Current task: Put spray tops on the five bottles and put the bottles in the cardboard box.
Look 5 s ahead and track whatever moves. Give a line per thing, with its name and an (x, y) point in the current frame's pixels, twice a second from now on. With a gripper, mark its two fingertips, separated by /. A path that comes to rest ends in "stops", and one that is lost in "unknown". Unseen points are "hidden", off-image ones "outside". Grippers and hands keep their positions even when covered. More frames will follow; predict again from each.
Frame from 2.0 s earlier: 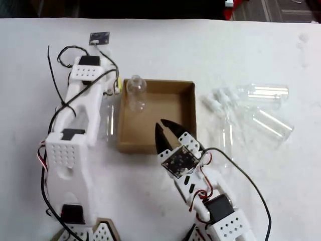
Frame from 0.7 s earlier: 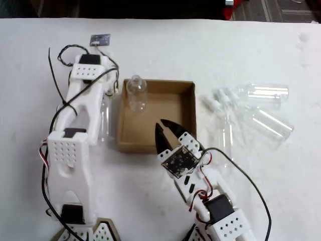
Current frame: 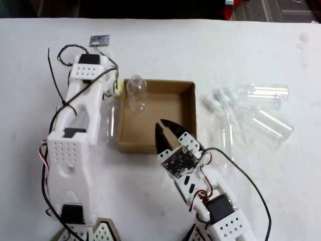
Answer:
clear plastic bottle: (111, 120) (108, 120) (100, 99) (93, 78) (112, 109) (125, 104) (130, 110) (134, 114) (134, 118) (132, 120) (131, 120)
left gripper: (98, 100)/(119, 97) (99, 100)/(115, 98) (91, 73)/(107, 71) (83, 46)/(99, 44) (104, 69)/(121, 70) (110, 74)/(123, 75) (123, 88)/(136, 91) (131, 92)/(143, 95) (132, 96)/(144, 98) (130, 97)/(142, 100) (128, 96)/(140, 100)
right gripper: (156, 123)/(160, 119) (156, 123)/(160, 119) (158, 122)/(163, 118) (160, 120)/(165, 117) (160, 120)/(165, 117) (161, 120)/(166, 117) (166, 117)/(170, 114) stops

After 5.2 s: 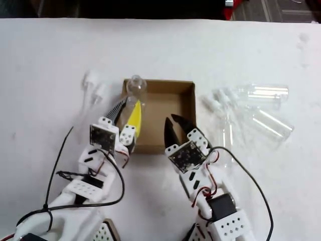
left gripper: (127, 96)/(139, 100) (129, 100)/(146, 104) (125, 99)/(143, 102) (121, 97)/(140, 99) (106, 96)/(121, 97) (84, 94)/(92, 95) (67, 92)/(70, 92) (73, 87)/(77, 87) (79, 82)/(83, 82) (84, 88)/(89, 88) (89, 95)/(94, 95)

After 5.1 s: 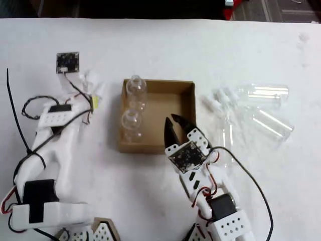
left gripper: (90, 97)/(95, 97) (87, 98)/(101, 98) (89, 104)/(96, 104) (90, 118)/(96, 120) (87, 117)/(107, 120) (90, 108)/(111, 111) (92, 99)/(115, 101) (94, 89)/(119, 92) (93, 92)/(118, 93) (92, 94)/(116, 95) (91, 96)/(114, 96)
right gripper: (167, 117)/(171, 114) (167, 117)/(171, 114) (167, 117)/(171, 114) (167, 115)/(171, 112) (169, 114)/(173, 111) (170, 114)/(175, 111) (172, 113)/(176, 110) (173, 112)/(178, 109) (203, 103)/(208, 101) (234, 95)/(239, 94) (264, 86)/(270, 86)

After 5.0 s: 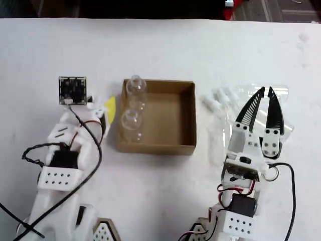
clear plastic bottle: (263, 94) (263, 94) (263, 94) (263, 94) (266, 96) (268, 98) (265, 96) (273, 96) (273, 98) (274, 98) (275, 94)
right gripper: (264, 86)/(270, 86) (263, 65)/(269, 65) (252, 80)/(257, 75) (248, 104)/(251, 89) (253, 104)/(257, 87) (257, 104)/(262, 85) (257, 104)/(262, 88) (262, 103)/(266, 87) (264, 103)/(269, 88) (264, 104)/(268, 89) (263, 99)/(268, 83)

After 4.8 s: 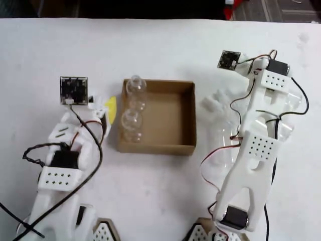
clear plastic bottle: (276, 97) (273, 89) (275, 75) hidden hidden (200, 104) (181, 101) (166, 105) (171, 100) (165, 103) (160, 105)
right gripper: (265, 102)/(270, 87) (259, 93)/(265, 78) (261, 72)/(272, 60) (259, 64)/(273, 53) (225, 76)/(239, 69) (191, 89)/(205, 84) (167, 87)/(180, 82) (154, 91)/(166, 86) (161, 86)/(172, 82) (155, 89)/(165, 85) (150, 91)/(160, 87)

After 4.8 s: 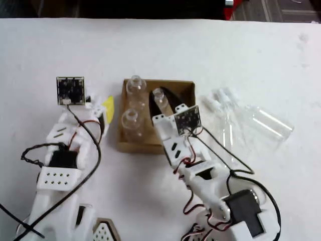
left gripper: (89, 96)/(112, 96) (89, 96)/(112, 96) (89, 96)/(112, 96) (89, 96)/(112, 96) (89, 96)/(112, 96) (89, 96)/(112, 96) (89, 96)/(112, 96) (89, 96)/(112, 96) (89, 97)/(112, 96) (90, 97)/(112, 96) (90, 96)/(102, 96)
right gripper: (150, 91)/(160, 87) (150, 92)/(160, 88) (151, 91)/(168, 84) (161, 92)/(180, 85) (180, 91)/(201, 84) (237, 86)/(259, 86) (232, 111)/(252, 112) (228, 127)/(248, 128) (228, 127)/(247, 128) (227, 129)/(239, 131) (229, 129)/(236, 130)

